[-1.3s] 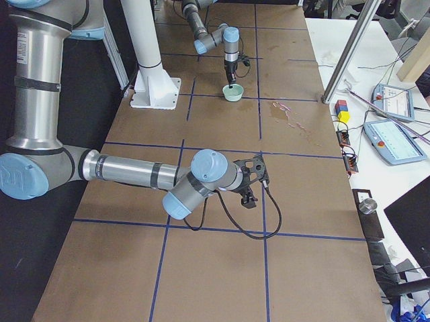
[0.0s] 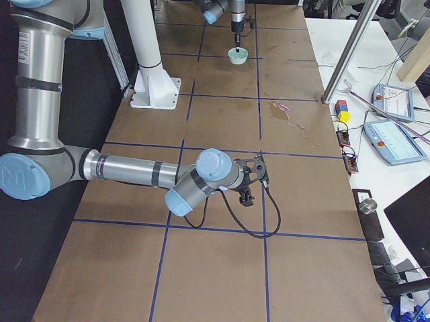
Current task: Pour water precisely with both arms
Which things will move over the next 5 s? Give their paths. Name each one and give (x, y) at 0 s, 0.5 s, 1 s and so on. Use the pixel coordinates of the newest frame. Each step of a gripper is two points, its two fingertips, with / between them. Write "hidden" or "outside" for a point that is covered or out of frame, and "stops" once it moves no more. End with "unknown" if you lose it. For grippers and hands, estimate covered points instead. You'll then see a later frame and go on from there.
mint green bowl: (238, 56) (239, 42) (239, 39) (239, 35) (238, 34) (237, 36) stops
robot's left gripper: (237, 52)/(237, 52) (239, 38)/(239, 38) (241, 28)/(241, 28) (240, 27)/(240, 27) (240, 29)/(240, 29) (239, 31)/(239, 32) (238, 32)/(237, 34) (239, 27)/(237, 31) (241, 6)/(239, 10) outside outside
robot's right gripper: (247, 174)/(252, 198) (243, 178)/(249, 201) (238, 193)/(248, 215) (229, 195)/(240, 217) (226, 195)/(238, 216) (227, 194)/(238, 215) (227, 193)/(239, 214) (227, 191)/(240, 212) (226, 192)/(238, 213) (221, 198)/(232, 220) (217, 201)/(227, 222)

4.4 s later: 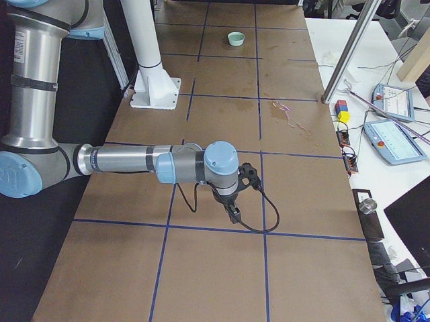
robot's right gripper: (222, 197)/(233, 219) (219, 200)/(229, 222) (212, 202)/(221, 225) (214, 196)/(219, 220) (217, 194)/(219, 218) (215, 197)/(217, 220) stops

